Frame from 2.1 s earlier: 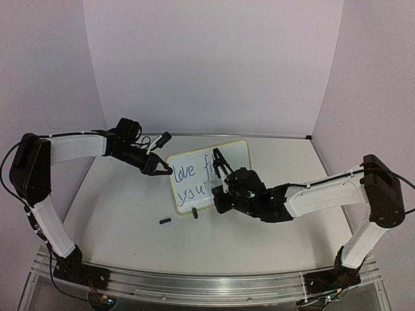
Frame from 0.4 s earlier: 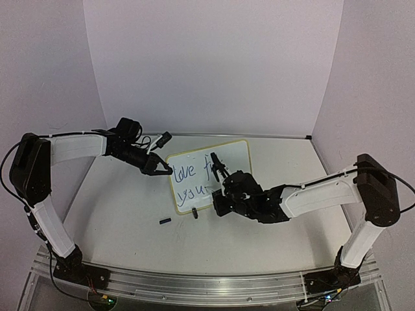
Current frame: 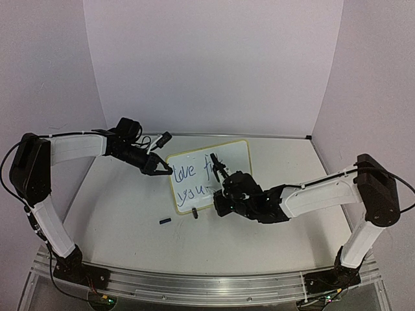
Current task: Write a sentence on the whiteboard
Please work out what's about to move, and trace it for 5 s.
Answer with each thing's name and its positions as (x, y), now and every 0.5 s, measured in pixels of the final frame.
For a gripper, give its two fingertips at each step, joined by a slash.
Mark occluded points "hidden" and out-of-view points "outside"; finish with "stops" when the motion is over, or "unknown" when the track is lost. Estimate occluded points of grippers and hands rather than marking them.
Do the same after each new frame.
white marker pen: (215, 194) (215, 192) (213, 189) (212, 190) (215, 196) (223, 195) (232, 189) (235, 186) (234, 185) (232, 189) (233, 192)
right gripper: (213, 194)/(215, 192) (213, 192)/(215, 190) (211, 190)/(213, 187) (210, 191)/(212, 188) (213, 197)/(215, 194) (221, 195)/(223, 193) (230, 190)/(232, 187) (234, 187)/(235, 184) (232, 186)/(233, 183) (231, 190)/(232, 187) (231, 192)/(233, 190)

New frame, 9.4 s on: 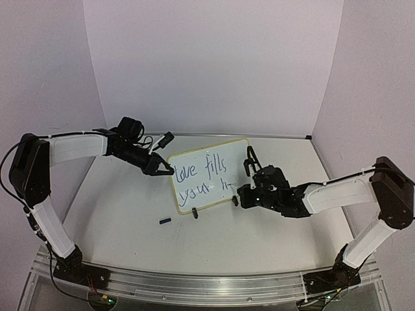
white marker pen: (239, 190) (238, 189) (238, 188) (237, 189) (237, 192) (242, 192) (249, 186) (252, 185) (248, 186) stops
right gripper: (237, 190)/(238, 188) (236, 190)/(237, 187) (236, 189)/(237, 186) (235, 189)/(236, 187) (235, 193)/(236, 190) (240, 192)/(242, 190) (247, 187)/(248, 184) (251, 186)/(252, 184) (247, 188)/(248, 185) stops

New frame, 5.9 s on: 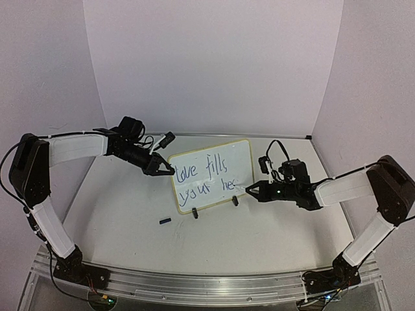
white marker pen: (246, 189) (247, 184) (247, 184) (250, 190) (250, 182) (249, 181) (249, 182) (250, 185) (251, 189) (250, 187) (253, 181)
right gripper: (245, 190)/(246, 188) (246, 185)/(246, 182) (246, 185)/(247, 183) (249, 191)/(250, 189) (249, 183)/(250, 180) (247, 183)/(249, 180) (247, 183)/(249, 180) (249, 186)/(250, 183) (250, 190)/(251, 187) (249, 188)/(250, 185) (252, 182)/(253, 179)

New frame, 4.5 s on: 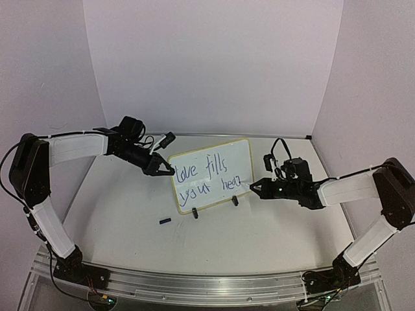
white marker pen: (250, 187) (253, 180) (254, 180) (256, 179) (259, 177) (257, 177) (256, 176) (256, 181) (257, 187) (260, 187) (262, 182)
right gripper: (249, 188)/(250, 185) (252, 182)/(253, 179) (253, 181)/(254, 179) (254, 180)/(255, 178) (257, 178)/(258, 176) (256, 178)/(257, 176) (255, 178)/(256, 175) (255, 182)/(256, 179) (255, 189)/(256, 186) (258, 188)/(259, 185) (260, 184)/(261, 181)

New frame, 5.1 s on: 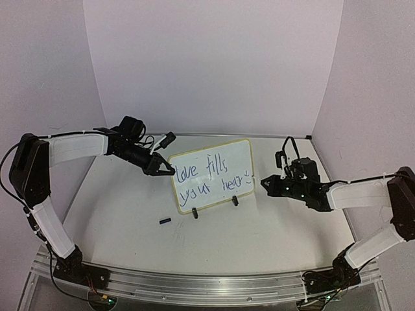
white marker pen: (262, 181) (261, 185) (261, 182) (260, 182) (258, 182) (257, 182) (257, 185) (260, 184) (266, 177) (272, 174) (277, 173)
left gripper: (175, 170)/(174, 173) (175, 170)/(174, 173) (175, 170)/(174, 173) (175, 170)/(174, 173) (175, 170)/(174, 173) (175, 170)/(174, 173) (175, 170)/(174, 173) (175, 170)/(174, 173) (174, 172)/(173, 176) (171, 173)/(170, 177) (167, 174)/(167, 178)
right gripper: (260, 183)/(261, 180) (259, 186)/(261, 184) (259, 184)/(261, 181) (258, 183)/(260, 180) (256, 184)/(257, 181) (255, 184)/(256, 181) (255, 186)/(257, 183) (258, 185)/(259, 182) (265, 178)/(266, 175) (270, 176)/(271, 173) (275, 175)/(276, 172)

